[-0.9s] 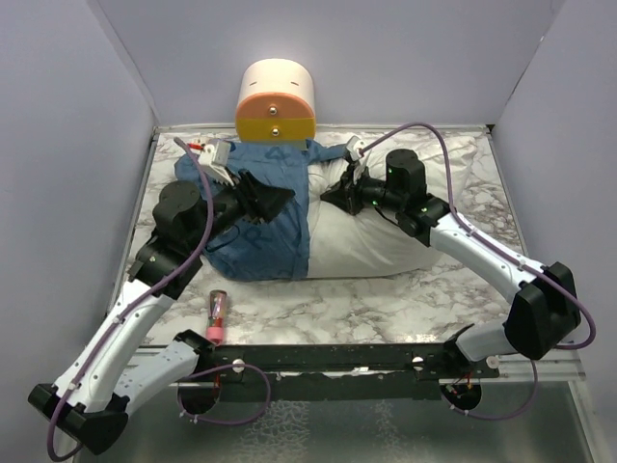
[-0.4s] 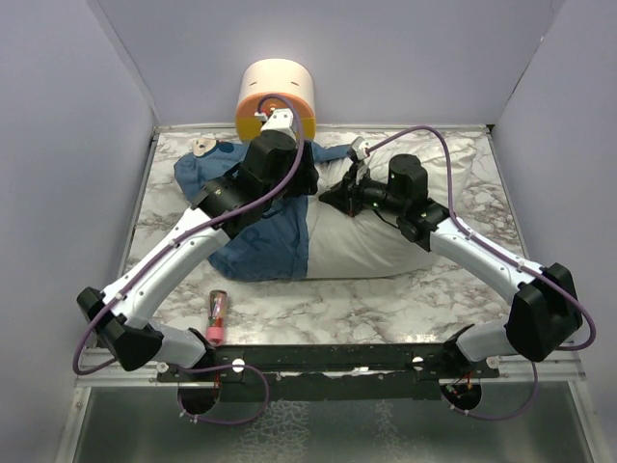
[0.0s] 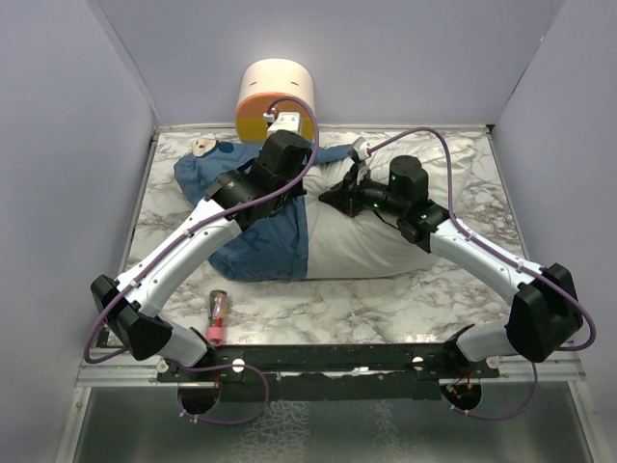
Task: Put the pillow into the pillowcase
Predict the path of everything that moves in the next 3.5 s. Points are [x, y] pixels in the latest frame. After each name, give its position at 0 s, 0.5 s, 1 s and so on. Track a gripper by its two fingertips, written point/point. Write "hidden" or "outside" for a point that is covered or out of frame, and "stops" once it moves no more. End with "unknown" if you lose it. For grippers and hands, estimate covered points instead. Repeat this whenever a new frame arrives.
white pillow: [352, 210] [352, 210] [348, 213] [344, 215] [344, 208] [352, 190] [345, 213] [337, 233]
blue pillowcase: [255, 209] [256, 208] [253, 212] [250, 215] [250, 205] [257, 179] [270, 198] [268, 218]
robot's left gripper: [292, 177]/[297, 177] [318, 167]/[318, 167] [309, 184]/[309, 184] [309, 195]/[309, 195] [319, 174]/[319, 174] [341, 115]/[341, 115] [301, 224]/[314, 225] [294, 155]/[317, 156]
robot's right gripper: [319, 198]/[320, 197] [317, 195]/[318, 193] [318, 201]/[322, 193] [343, 171]/[369, 145] [347, 192]/[348, 190] [351, 126]/[353, 125] [352, 242]/[353, 241] [349, 244]/[350, 242]

